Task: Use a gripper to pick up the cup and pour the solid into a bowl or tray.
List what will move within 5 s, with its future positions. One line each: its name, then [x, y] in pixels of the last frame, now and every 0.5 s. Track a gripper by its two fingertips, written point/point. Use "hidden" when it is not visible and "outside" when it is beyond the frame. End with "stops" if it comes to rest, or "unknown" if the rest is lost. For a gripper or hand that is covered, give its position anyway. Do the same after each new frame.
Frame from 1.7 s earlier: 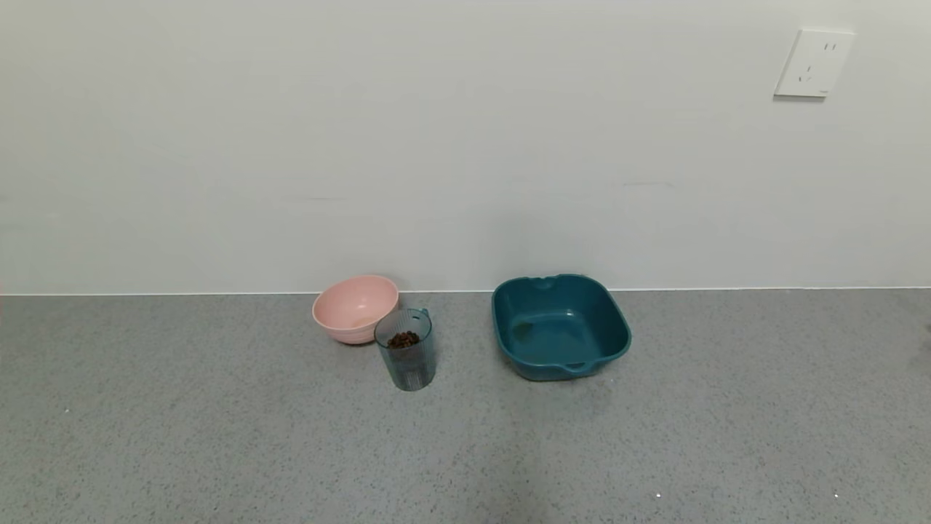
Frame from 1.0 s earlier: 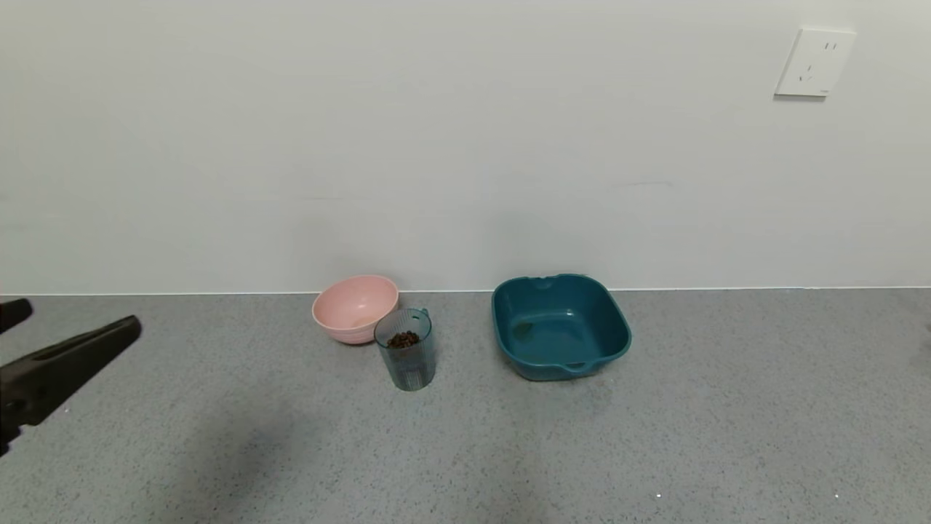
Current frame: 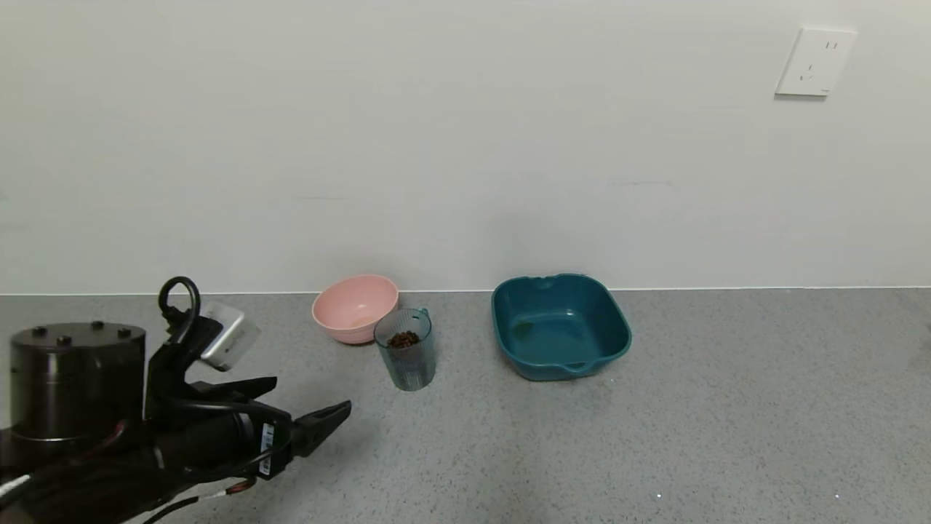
black gripper: [276, 381]/[349, 406] [321, 388]/[389, 406] [357, 389]/[420, 401] [368, 376]/[430, 384] [373, 365]/[436, 373] [378, 354]/[440, 361] [381, 343]/[444, 349] [381, 339]/[443, 345] stops

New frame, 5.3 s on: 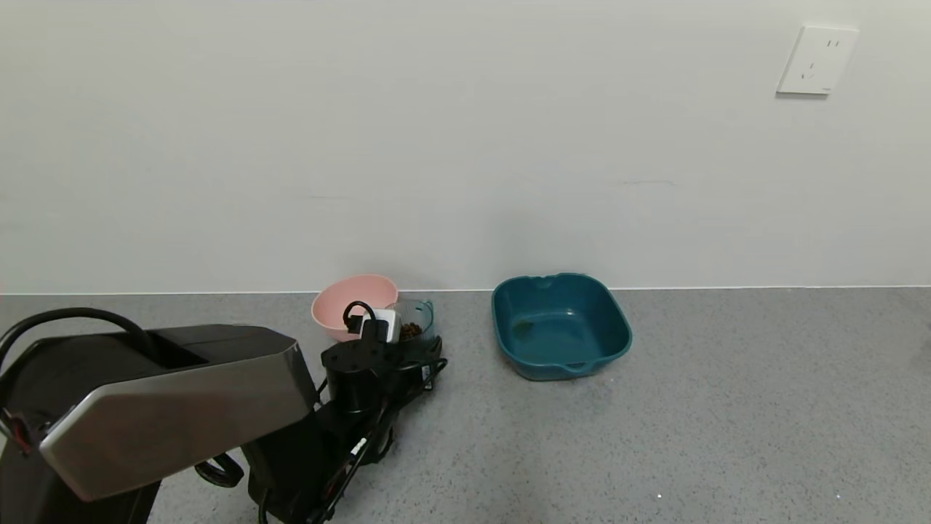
translucent blue cup: [410, 339] [414, 302] [423, 253] [442, 244] [458, 250] [469, 259] [478, 267] [484, 272] [485, 277] stops
brown pellets: [409, 338] [413, 305] hidden hidden hidden hidden hidden hidden hidden hidden hidden
black gripper: [387, 332]/[439, 338] [391, 299]/[442, 306] [400, 249]/[447, 261] [422, 233]/[463, 255] [441, 236]/[474, 265] [455, 241]/[482, 275] [467, 246]/[487, 283] [479, 251]/[492, 290] [481, 255]/[489, 295] [483, 257]/[487, 298] [490, 255]/[487, 296]

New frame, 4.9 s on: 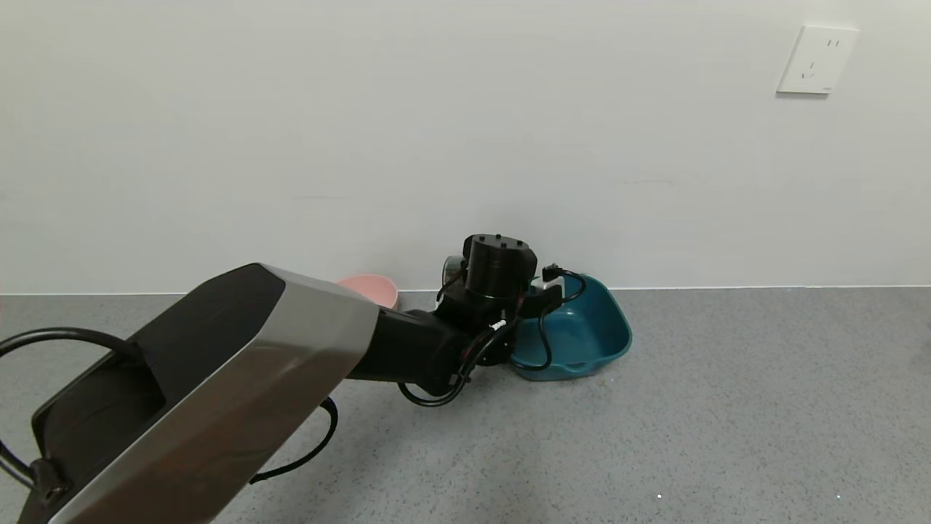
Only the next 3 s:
brown pellets: hidden hidden hidden [528, 330] [551, 345] [558, 349] [559, 349]
black gripper: [489, 255]/[487, 295] [493, 257]/[485, 298] [494, 256]/[484, 297] [497, 257]/[484, 297] [500, 261]/[483, 299] stops

